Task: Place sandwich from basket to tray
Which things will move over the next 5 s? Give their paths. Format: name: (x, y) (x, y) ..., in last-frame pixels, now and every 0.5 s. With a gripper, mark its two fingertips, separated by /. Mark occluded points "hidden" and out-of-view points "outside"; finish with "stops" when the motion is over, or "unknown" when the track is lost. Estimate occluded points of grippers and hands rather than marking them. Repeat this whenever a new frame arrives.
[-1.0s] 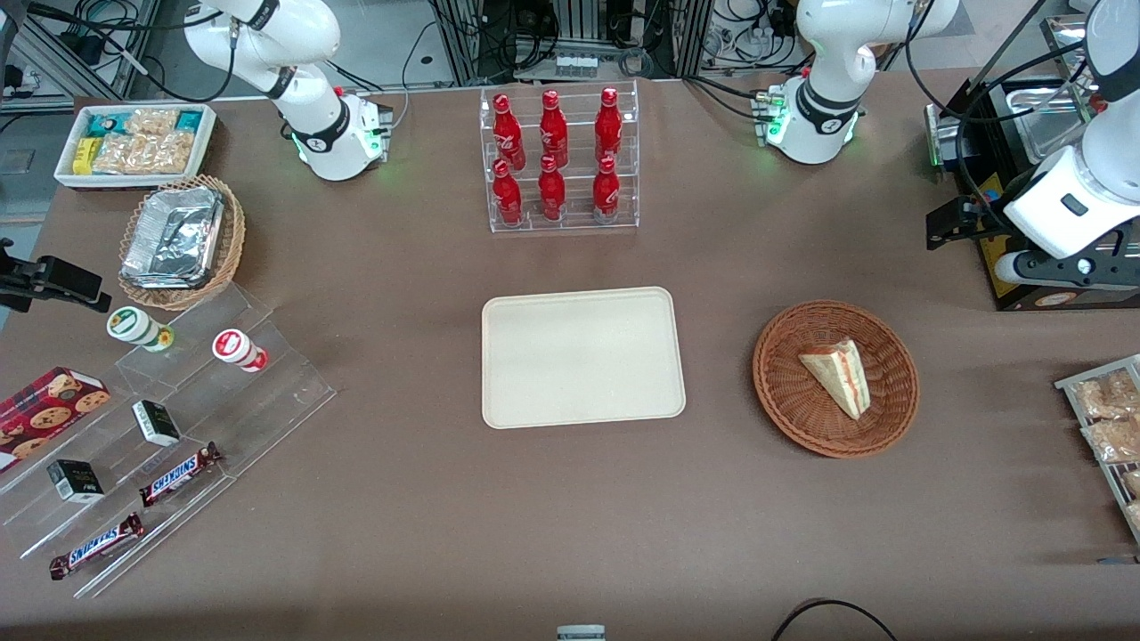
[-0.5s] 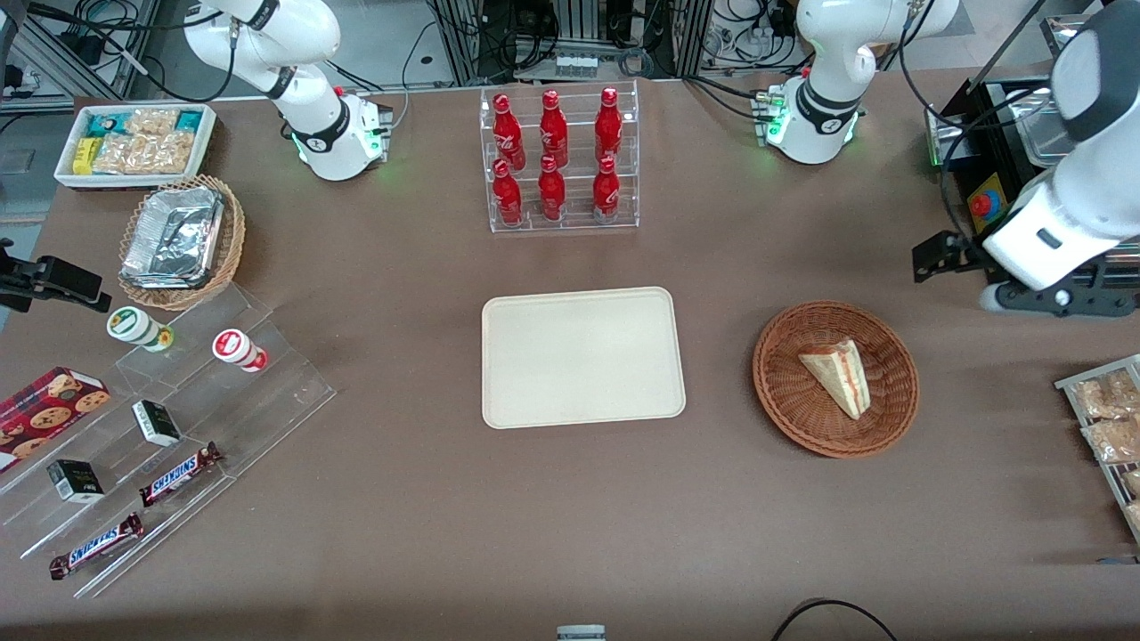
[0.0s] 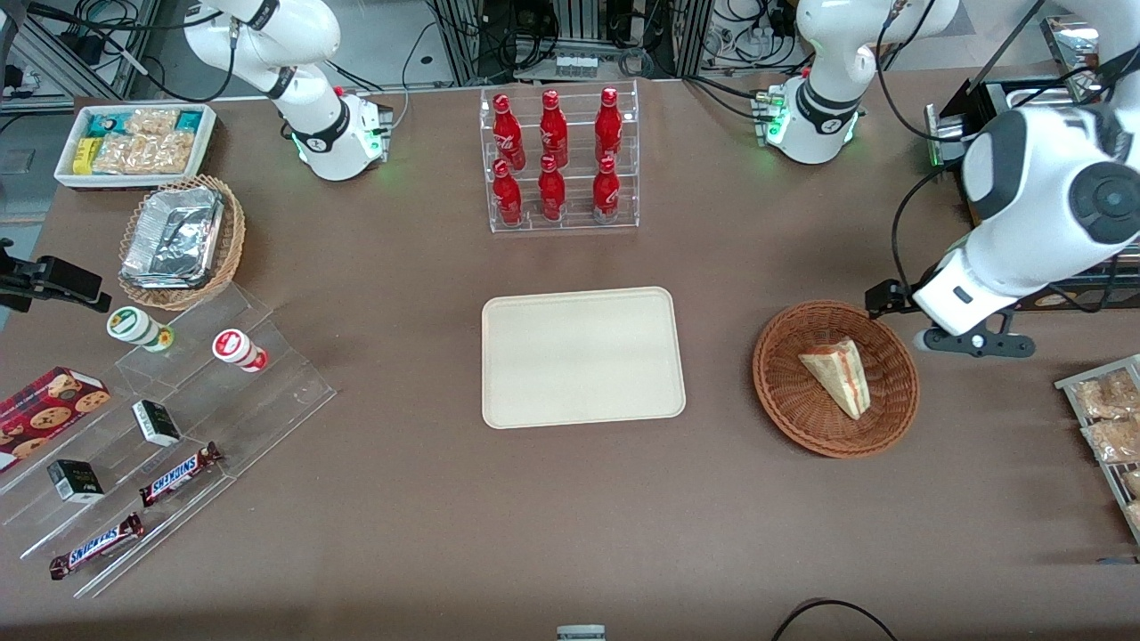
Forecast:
triangular sandwich: (839, 376) (839, 376) (839, 376) (839, 376) (839, 376) (839, 376) (842, 370) (819, 359) (749, 354) (654, 356) (602, 359)
gripper: (873, 315)/(933, 319) (843, 340)/(896, 337) (832, 365)/(869, 336) (824, 368)/(860, 338) (822, 374)/(857, 344) (825, 372)/(846, 353) (835, 361)/(845, 352) (823, 344)/(832, 339) (747, 331)/(757, 327) (643, 336)/(653, 335) (585, 341)/(594, 338)

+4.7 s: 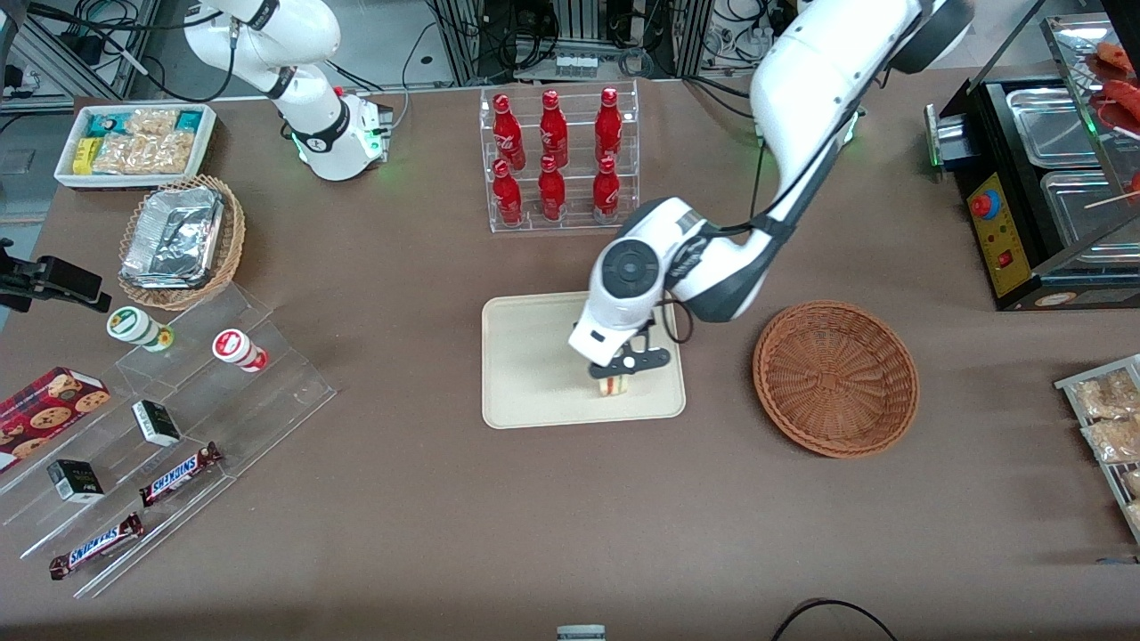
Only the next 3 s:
gripper: (606, 338)/(616, 336) (585, 346)/(594, 344) (579, 345)/(592, 341) (560, 351)/(605, 336) (618, 351)/(671, 339) (743, 358)/(802, 353) (843, 305)/(909, 314)

